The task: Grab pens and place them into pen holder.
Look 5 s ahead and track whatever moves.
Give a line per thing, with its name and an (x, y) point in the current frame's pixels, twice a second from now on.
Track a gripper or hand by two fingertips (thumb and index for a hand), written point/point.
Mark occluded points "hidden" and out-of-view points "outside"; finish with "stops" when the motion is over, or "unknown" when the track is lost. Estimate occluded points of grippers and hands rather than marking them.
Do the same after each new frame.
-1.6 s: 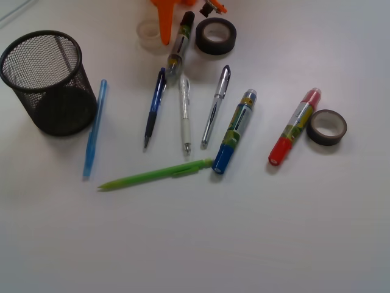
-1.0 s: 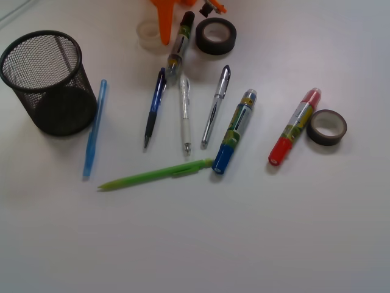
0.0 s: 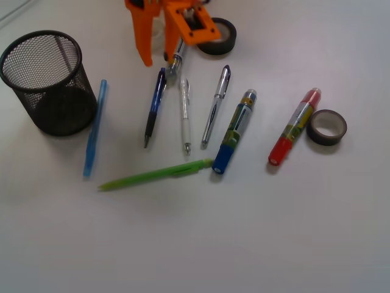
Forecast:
dark blue pen with black grip: (155, 108) (155, 108) (150, 99) (127, 55) (104, 10) (53, 1) (39, 34) (43, 66) (44, 80) (44, 84) (44, 84)
black-capped marker: (180, 45) (180, 45) (180, 45) (175, 44) (171, 42) stops
gripper: (166, 65)/(155, 68) (178, 112)/(160, 116) (157, 117)/(139, 120) (150, 118)/(146, 119) (120, 30)/(112, 29) outside (17, 5)/(11, 2) (19, 6)/outside (189, 82)/(178, 73) (187, 102)/(172, 110) (196, 113)/(177, 116)

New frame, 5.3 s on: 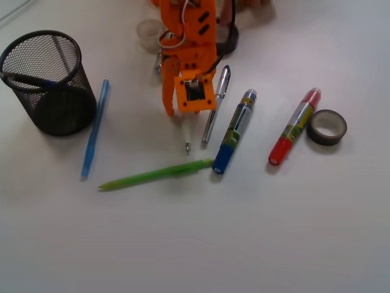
white pen: (185, 114) (189, 114) (113, 43) (56, 10) (45, 58) (39, 87) stops
silver pen: (216, 106) (216, 106) (216, 106) (216, 106) (216, 106) (216, 106) (216, 106) (216, 106) (216, 105) (233, 112) (162, 72)
blue-capped marker: (235, 132) (235, 132) (235, 132) (235, 132) (235, 132) (235, 132) (235, 132) (235, 132) (235, 132) (266, 142) (266, 142)
red-capped marker: (295, 127) (295, 127) (295, 127) (295, 127) (295, 127) (295, 127) (295, 127) (295, 127) (295, 127) (310, 123) (310, 123)
thick black tape roll: (218, 37) (238, 31) stops
thin black tape roll: (327, 128) (327, 128) (327, 128) (327, 128) (327, 128) (327, 128) (327, 128) (327, 128) (327, 128) (342, 125) (344, 123)
gripper: (195, 115)/(177, 118) (192, 116)/(188, 117) (114, 45)/(108, 44) outside (6, 18)/(0, 15) (6, 26)/outside (176, 81)/(153, 81) (224, 74)/(205, 76) (229, 83)/(210, 86) (228, 96)/(224, 97) (157, 56)/(149, 55)

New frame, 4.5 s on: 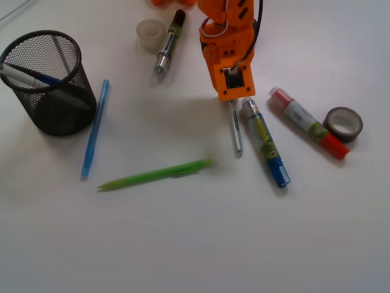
silver pen: (233, 112) (162, 72) (91, 32) (35, 6) (37, 38) (38, 70) (39, 89) stops
green mechanical pencil: (157, 175) (157, 175) (157, 175) (157, 175) (157, 175) (157, 175) (157, 175) (157, 175) (157, 178) (157, 178) (160, 167)
hand on the right: outside outside outside outside outside outside outside outside outside (321, 29)/(327, 43) (236, 99)/(231, 125)
gripper: (228, 96)/(224, 97) (157, 56)/(149, 55) outside (29, 4)/(23, 0) (36, 24)/(15, 13) (143, 65)/(122, 49) (194, 119)/(191, 128) (196, 138)/(195, 153) (194, 144)/(194, 159) (194, 145)/(194, 160) (201, 146)/(203, 161)

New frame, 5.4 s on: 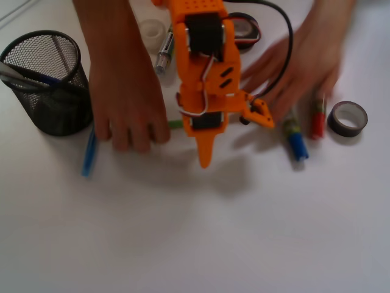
green mechanical pencil: (172, 125) (173, 123) (173, 123) (173, 123) (173, 123) (176, 122) (154, 83) (131, 44) (44, 11) (36, 24) (60, 71)
light blue pen: (95, 129) (95, 129) (96, 130) (106, 88) stops
blue-capped marker: (289, 118) (305, 110) (303, 110) (297, 109) (294, 109) stops
hand on the left: (155, 120)/(162, 141) (117, 33)/(106, 59) (118, 83)/(103, 89) (114, 24)/(100, 25) outside outside outside outside outside outside outside
gripper: (202, 145)/(204, 161) (195, 133)/(192, 149) (221, 120)/(216, 135) (185, 117)/(178, 130) (181, 115)/(174, 128) (181, 119)/(179, 122) (187, 120)/(185, 123) (151, 72)/(146, 71) (39, 5)/(33, 2) (38, 35)/(34, 32) (43, 25)/(16, 10)

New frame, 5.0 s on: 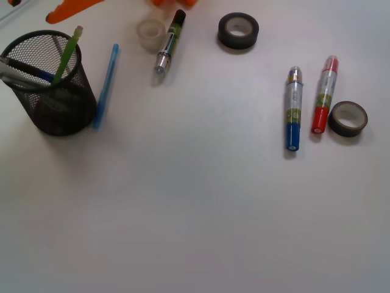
light blue pen: (106, 88) (106, 88) (106, 88) (111, 85) (123, 78) (136, 70) hidden (56, 0) (54, 23) (49, 62) (46, 91)
gripper: (43, 25)/(16, 10) (99, 23)/(78, 15) (114, 47)/(94, 42) (121, 64)/(101, 61) (122, 72)/(110, 70) (134, 64)/(131, 64) (122, 27)/(118, 26) outside (40, 10)/(36, 8) (26, 31)/(10, 23) outside

